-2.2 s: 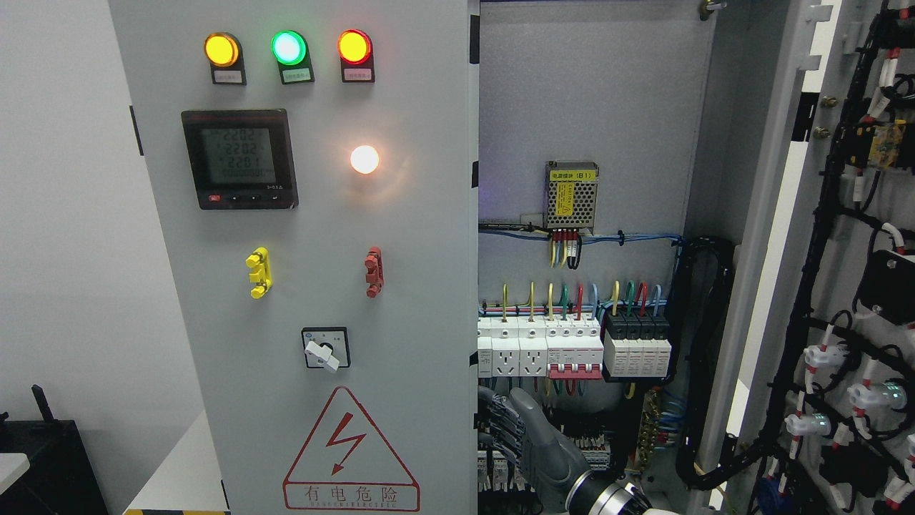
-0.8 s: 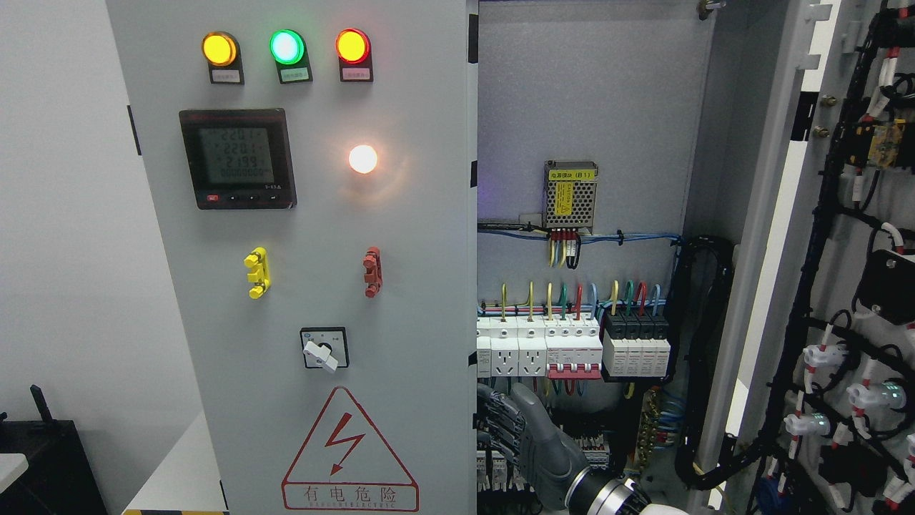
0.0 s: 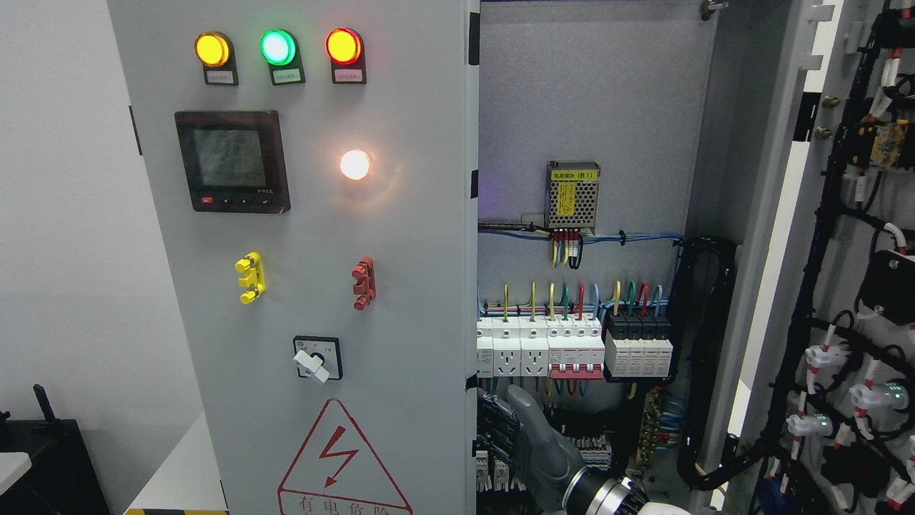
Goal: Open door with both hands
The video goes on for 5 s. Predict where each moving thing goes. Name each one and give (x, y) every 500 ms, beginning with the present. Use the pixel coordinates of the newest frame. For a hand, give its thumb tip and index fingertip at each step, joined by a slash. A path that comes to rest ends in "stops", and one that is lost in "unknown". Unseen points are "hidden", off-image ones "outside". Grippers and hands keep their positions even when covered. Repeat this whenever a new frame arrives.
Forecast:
grey cabinet door with meter and indicator lamps: (317, 246) (316, 246) (315, 246) (311, 246) (305, 246) (298, 246) (290, 246) (279, 246) (268, 246) (254, 246) (234, 246)
right robot hand: (512, 388)/(472, 391) (506, 395)/(470, 401) (498, 404)/(465, 411) (486, 414)/(456, 422) (472, 424)/(445, 434) (458, 435)/(434, 446) (446, 450)/(421, 461) (436, 470)/(407, 479) (425, 484)/(393, 493) (411, 489)/(376, 498) (392, 493)/(351, 494)

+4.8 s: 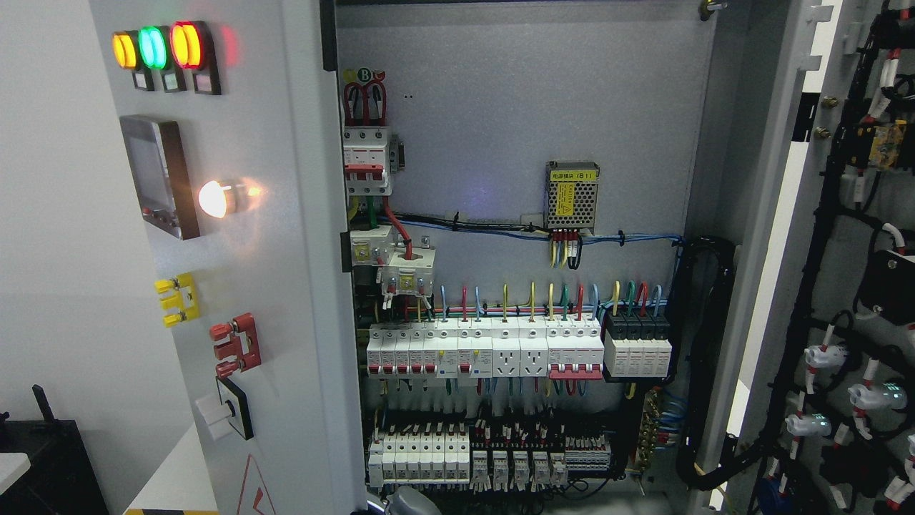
grey cabinet door with meter and indicator lamps: (244, 246) (214, 247) (183, 249) (142, 255) (111, 255) (97, 259) (91, 264) stops
robot's right hand: (340, 483) (313, 498) (280, 513) outside outside outside outside outside outside outside outside

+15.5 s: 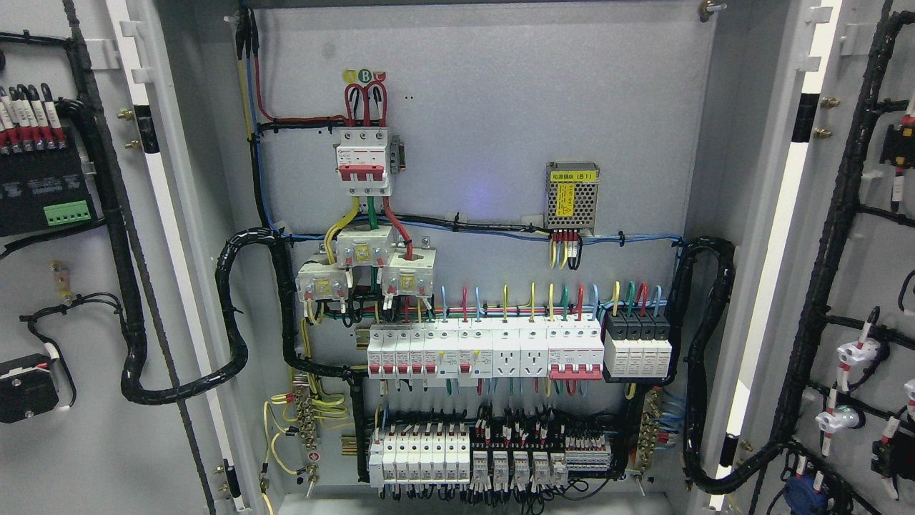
robot's left hand: outside outside (83, 503) outside outside outside outside outside outside outside outside

